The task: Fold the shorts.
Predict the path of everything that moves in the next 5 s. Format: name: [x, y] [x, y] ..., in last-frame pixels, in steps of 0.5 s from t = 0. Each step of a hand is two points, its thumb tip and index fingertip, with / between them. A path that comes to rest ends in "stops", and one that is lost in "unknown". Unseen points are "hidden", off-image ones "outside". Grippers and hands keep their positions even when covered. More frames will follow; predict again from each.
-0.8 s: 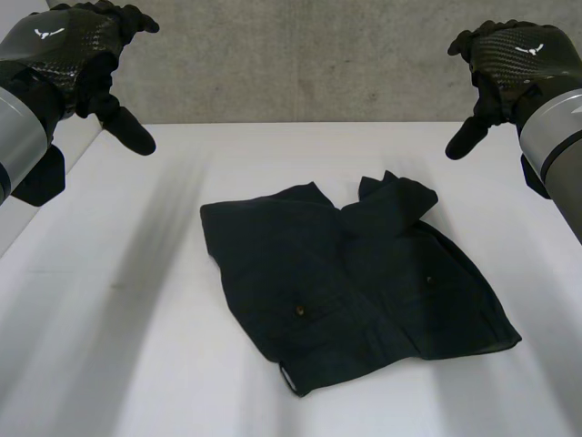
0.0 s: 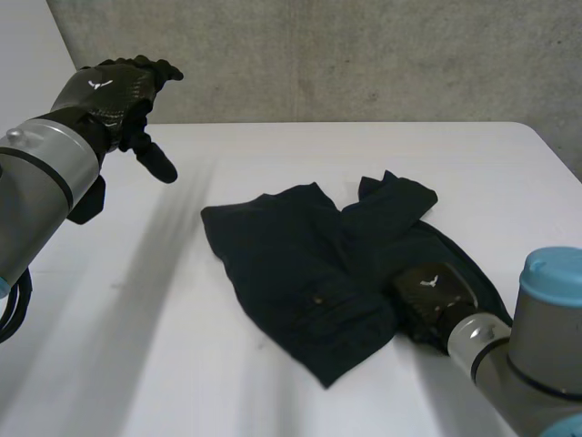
dark green shorts: [346, 275] [418, 257] [422, 257] [423, 257] [409, 234] [366, 164] [313, 149] [292, 220] [311, 251] stops
left robot hand: [172, 178]/[181, 76] [208, 225]/[225, 135] [255, 272]/[281, 201] [276, 288]/[305, 235] [266, 231]/[290, 189] outside outside [149, 70]/[159, 32] [216, 146]/[225, 62] [225, 318]/[240, 247] [219, 353]/[235, 308]
right robot hand: [409, 334]/[387, 293] [517, 239]/[490, 184] [501, 322]/[482, 258] [493, 349]/[477, 290] [501, 297]/[483, 248] outside outside [449, 113]/[430, 64] [413, 155]/[395, 77] [438, 259]/[410, 205] [447, 297]/[419, 260]

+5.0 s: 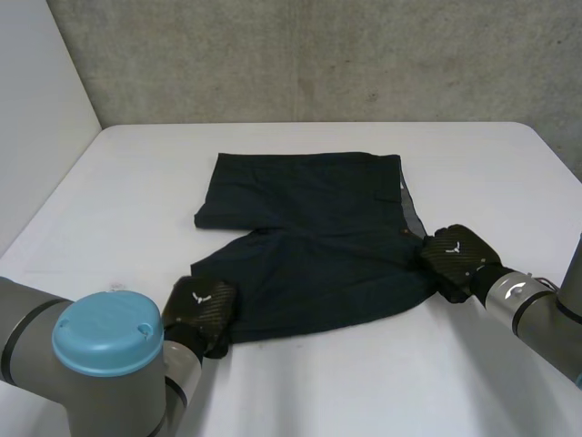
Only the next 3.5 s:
dark green shorts: [311, 248] [334, 296] [353, 235] [348, 237] [350, 241] [361, 247] [356, 246] [319, 250]
left robot hand: [219, 353]/[235, 308] [177, 419]/[216, 366] [247, 186]/[261, 155] [248, 239]/[263, 170] [245, 269]/[259, 177] [236, 264]/[249, 172] [234, 264]/[247, 172] [216, 224]/[223, 129]
right robot hand: [447, 297]/[419, 260] [494, 370]/[454, 327] [476, 217]/[450, 181] [464, 261]/[445, 224] [468, 289]/[453, 246] [497, 294]/[480, 236] [490, 237]/[469, 200] [351, 245]/[321, 203]

